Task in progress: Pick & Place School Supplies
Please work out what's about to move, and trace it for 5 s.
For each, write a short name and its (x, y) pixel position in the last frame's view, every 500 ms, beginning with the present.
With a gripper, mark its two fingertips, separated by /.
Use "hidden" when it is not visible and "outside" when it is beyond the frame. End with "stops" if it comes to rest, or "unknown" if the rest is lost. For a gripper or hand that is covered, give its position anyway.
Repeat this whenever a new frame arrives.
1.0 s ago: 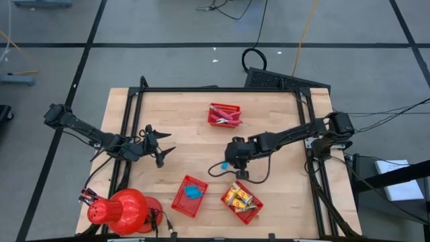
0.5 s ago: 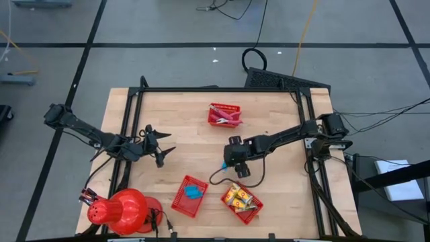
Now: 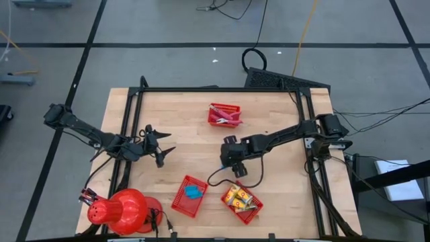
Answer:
blue eraser: (225, 165) hidden hidden hidden hidden hidden hidden hidden hidden (195, 179) (195, 186)
robot's right gripper: (228, 165)/(225, 155) (227, 169)/(223, 160) (229, 164)/(228, 160) (226, 155)/(226, 155) (234, 158)/(233, 156) (237, 160)/(237, 150) (238, 160)/(238, 153) (236, 157)/(236, 155) (226, 158)/(226, 156) (205, 174)/(204, 172) (197, 193)/(196, 191)

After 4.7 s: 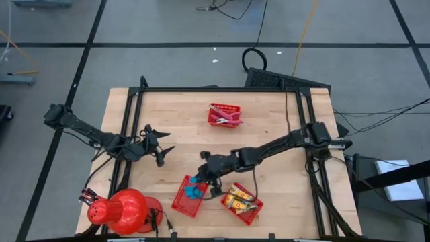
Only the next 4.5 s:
blue eraser: (195, 179) (196, 191) (196, 197) stops
robot's left gripper: (171, 134)/(175, 146) (170, 134)/(175, 146) (170, 134)/(175, 146) (170, 135)/(175, 147) (171, 155)/(169, 169) (158, 157)/(154, 172) (158, 154)/(154, 169) (158, 149)/(155, 164) (161, 141)/(159, 155) (162, 138)/(161, 153)
robot's right gripper: (196, 180)/(196, 178) (197, 195)/(196, 193) (197, 197)/(193, 185) (202, 189)/(197, 176) (243, 172)/(238, 159) (276, 175)/(270, 163) (280, 177)/(273, 166) (272, 159)/(270, 147) (269, 142)/(270, 130) (267, 140)/(269, 129)

